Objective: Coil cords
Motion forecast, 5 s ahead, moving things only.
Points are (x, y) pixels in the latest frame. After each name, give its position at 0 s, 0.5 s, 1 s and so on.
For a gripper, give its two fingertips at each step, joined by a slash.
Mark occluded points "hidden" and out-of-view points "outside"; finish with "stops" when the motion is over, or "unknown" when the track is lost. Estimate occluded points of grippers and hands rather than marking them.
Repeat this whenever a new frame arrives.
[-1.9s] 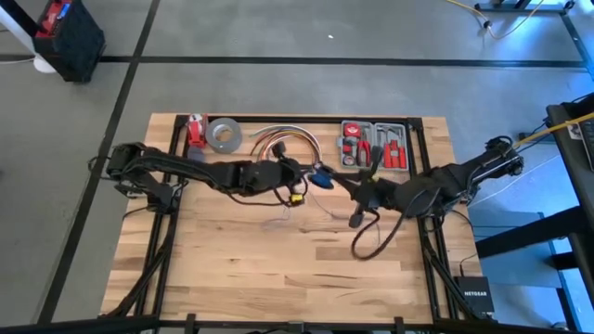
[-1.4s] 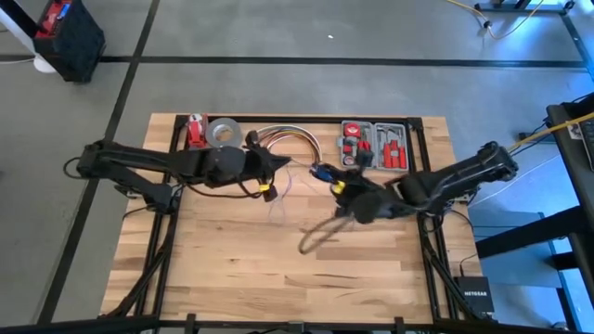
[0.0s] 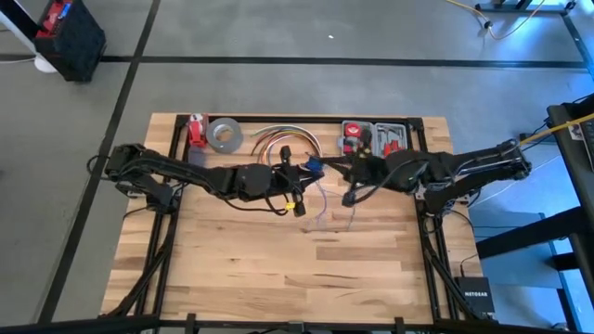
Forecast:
thin white cord: (328, 199) (326, 195) (325, 191) (330, 188) (331, 187) (332, 191) (333, 195) (332, 201) stops
robot's left gripper: (324, 180)/(324, 180) (324, 183)/(324, 183) (322, 186)/(322, 186) (318, 192)/(318, 192) (314, 196)/(314, 196) (300, 199)/(300, 208) (312, 187)/(314, 198) (317, 194)/(317, 204) (333, 205)/(333, 215) (351, 218)/(350, 228) (353, 216)/(352, 222)
robot's right gripper: (324, 159)/(324, 159) (336, 145)/(336, 145) (339, 142)/(339, 142) (349, 130)/(349, 130) (358, 122)/(359, 122) (358, 120)/(358, 120) (341, 138)/(341, 138) (326, 174)/(326, 174) stops

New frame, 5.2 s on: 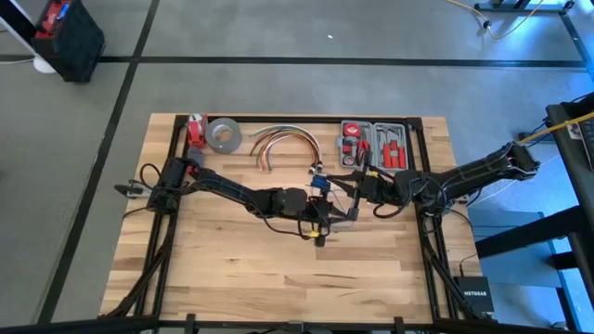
thin white cord: (331, 202) (327, 197) (314, 192) (314, 192) (313, 192) (313, 192) (313, 191) (313, 191) (310, 195) (310, 199) (311, 201)
robot's left gripper: (351, 218)/(351, 218) (314, 192)/(314, 192) (287, 172)/(287, 173) (310, 192)/(310, 193) (329, 197)/(329, 197) (326, 184)/(326, 185) (323, 187)/(323, 188) (313, 196)/(313, 196) (300, 207)/(300, 212) (299, 202)/(299, 212) (319, 199)/(318, 209)
robot's right gripper: (327, 177)/(327, 177) (329, 186)/(329, 186) (329, 189)/(329, 189) (323, 177)/(323, 177) (322, 176)/(322, 176) (323, 166)/(323, 166) (329, 165)/(329, 165) (335, 163)/(335, 163) (335, 160)/(335, 160) (337, 162)/(337, 162) (327, 167)/(327, 167)

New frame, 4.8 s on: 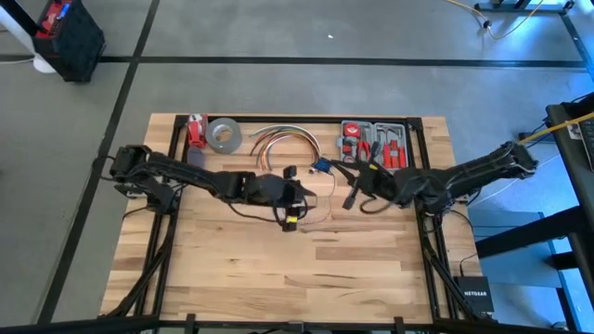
thin white cord: (312, 200) (310, 203) (309, 204) (309, 204) (305, 202) (293, 198) (291, 198) (299, 204) (306, 210) (313, 209) (323, 208)
robot's left gripper: (315, 198)/(315, 209) (325, 191)/(325, 201) (330, 193)/(331, 203) (328, 193)/(328, 203) (328, 200)/(328, 201) (295, 184)/(295, 184) (286, 181)/(286, 181) (317, 200)/(317, 200) (324, 190)/(324, 190) (324, 191)/(324, 191) (318, 195)/(319, 195)
robot's right gripper: (331, 162)/(331, 162) (326, 173)/(326, 173) (326, 172)/(326, 172) (326, 172)/(326, 172) (326, 173)/(326, 173) (326, 184)/(326, 184) (317, 182)/(317, 182) (313, 176)/(313, 176) (314, 174)/(314, 174) (318, 171)/(318, 170) (329, 165)/(329, 165)

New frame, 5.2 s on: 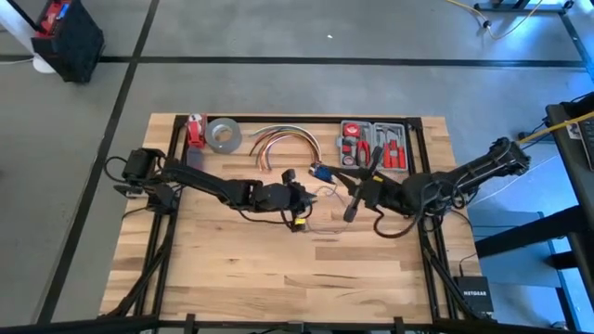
thin white cord: (327, 208) (326, 210) (325, 209) (318, 204) (305, 194) (303, 195) (301, 197) (298, 201) (296, 205) stops
robot's left gripper: (317, 196)/(318, 200) (326, 194)/(328, 202) (324, 200)/(324, 201) (306, 184)/(306, 184) (299, 192)/(299, 192) (315, 199)/(315, 199) (315, 190)/(315, 190) (314, 180)/(314, 180) (311, 184)/(311, 185) (313, 193)/(313, 194) (311, 197)/(315, 208)
robot's right gripper: (329, 168)/(329, 168) (323, 174)/(323, 174) (323, 174)/(323, 174) (326, 198)/(326, 198) (320, 187)/(320, 187) (308, 178)/(308, 178) (304, 169)/(304, 169) (305, 172)/(305, 172) (304, 174)/(304, 174) (306, 179)/(306, 179) (306, 180)/(306, 180)

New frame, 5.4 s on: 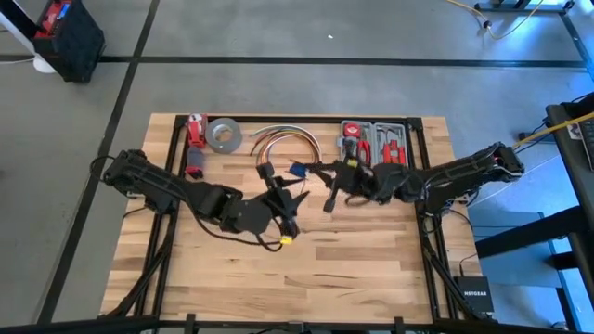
thin white cord: (292, 204) (290, 207) (290, 212) (292, 211) (293, 211) (294, 211) (295, 212) (296, 214) (302, 212) (308, 212) (310, 213)
robot's left gripper: (304, 177)/(308, 188) (294, 175)/(298, 186) (284, 184)/(288, 193) (289, 195)/(292, 205) (289, 188)/(293, 198) (294, 198)/(294, 198) (316, 194)/(316, 194) (305, 189)/(305, 189) (301, 190)/(301, 190) (304, 198)/(304, 199) (310, 201)/(311, 211)
robot's right gripper: (306, 166)/(306, 166) (308, 157)/(308, 157) (312, 164)/(312, 164) (312, 164)/(312, 164) (312, 164)/(312, 164) (312, 164)/(312, 164) (309, 168)/(310, 168) (314, 173)/(314, 173) (346, 166)/(346, 166) stops

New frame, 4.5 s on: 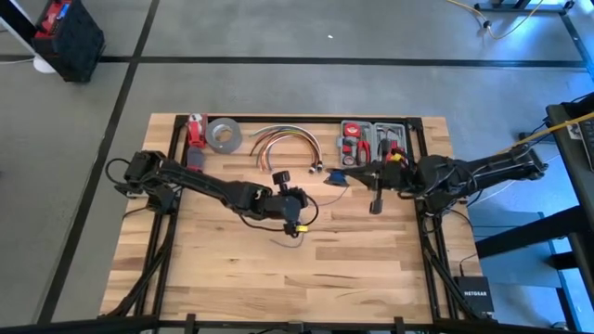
thin white cord: (308, 212) (310, 213) (312, 216) (313, 219) (314, 221) (314, 221) (297, 219) (294, 215) (303, 208) (313, 204) (313, 203)
robot's left gripper: (304, 198)/(304, 199) (310, 201)/(311, 211) (317, 215)/(316, 224) (314, 218)/(313, 227) (313, 220)/(313, 228) (313, 223)/(313, 223) (292, 197)/(292, 197) (301, 197)/(302, 197) (318, 204)/(318, 204) (317, 204)/(317, 204) (312, 204)/(313, 205)
robot's right gripper: (345, 171)/(345, 170) (344, 169)/(344, 169) (332, 178)/(332, 178) (327, 176)/(327, 176) (327, 176)/(327, 176) (327, 176)/(327, 176) (327, 189)/(327, 189) (317, 185)/(317, 185) (308, 179)/(308, 179) (325, 165)/(325, 165) (338, 166)/(338, 166)

